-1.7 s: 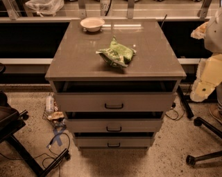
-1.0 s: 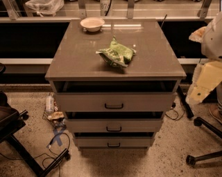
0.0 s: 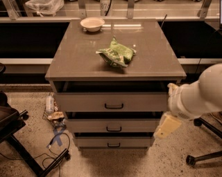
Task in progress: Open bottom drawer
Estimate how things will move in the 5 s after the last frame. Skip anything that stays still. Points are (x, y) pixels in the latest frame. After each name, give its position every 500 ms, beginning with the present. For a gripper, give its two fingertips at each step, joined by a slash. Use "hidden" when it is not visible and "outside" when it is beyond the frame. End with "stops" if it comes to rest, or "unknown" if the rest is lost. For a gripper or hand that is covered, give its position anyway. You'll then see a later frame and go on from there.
robot gripper with yellow fingers: (157, 137)/(169, 85) (152, 132)/(166, 83) (147, 128)/(164, 81) (142, 135)/(159, 92) (138, 144)/(154, 106) (135, 151)/(150, 116) (134, 153)/(148, 119) (134, 154)/(147, 121) (137, 158)/(148, 126) (139, 162)/(148, 131) (139, 162)/(146, 133)

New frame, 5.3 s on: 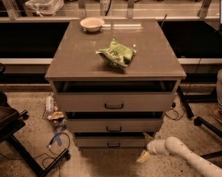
gray drawer with black handle: (114, 141) (114, 141) (114, 141) (114, 141) (114, 141) (114, 143) (113, 145) (113, 146) (113, 147) (113, 149) (114, 149)
robot gripper with yellow fingers: (137, 161)/(144, 133) (133, 160)/(140, 133) (131, 160)/(137, 133) (130, 161)/(135, 133) (128, 156)/(132, 135) (128, 151)/(132, 137) (129, 150)/(130, 143) (129, 151)/(130, 145) (129, 152)/(130, 146) (128, 158)/(129, 152) (129, 159)/(130, 152)

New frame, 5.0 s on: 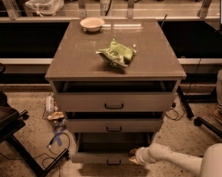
gray drawer with black handle: (114, 149) (114, 152) (114, 153) (114, 155) (114, 155) (114, 155) (114, 155) (114, 155) (114, 155) (114, 155) (114, 157)
robot gripper with yellow fingers: (129, 159)/(130, 152) (129, 164)/(130, 157) (130, 167)/(130, 161) (130, 171)/(131, 165) (131, 166)/(131, 161) (133, 159)/(133, 156) (135, 154)/(135, 151) (134, 155)/(135, 152) (133, 158)/(134, 155) (132, 161)/(133, 158) (132, 165)/(131, 163)

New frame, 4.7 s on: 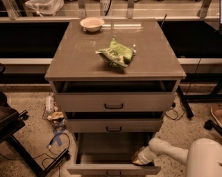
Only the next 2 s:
gray drawer with black handle: (114, 155) (114, 159) (114, 162) (114, 164) (114, 164)
robot gripper with yellow fingers: (132, 162)/(132, 159) (131, 167)/(131, 165) (130, 173)/(130, 170) (130, 176)/(129, 174) (129, 176)/(129, 174)

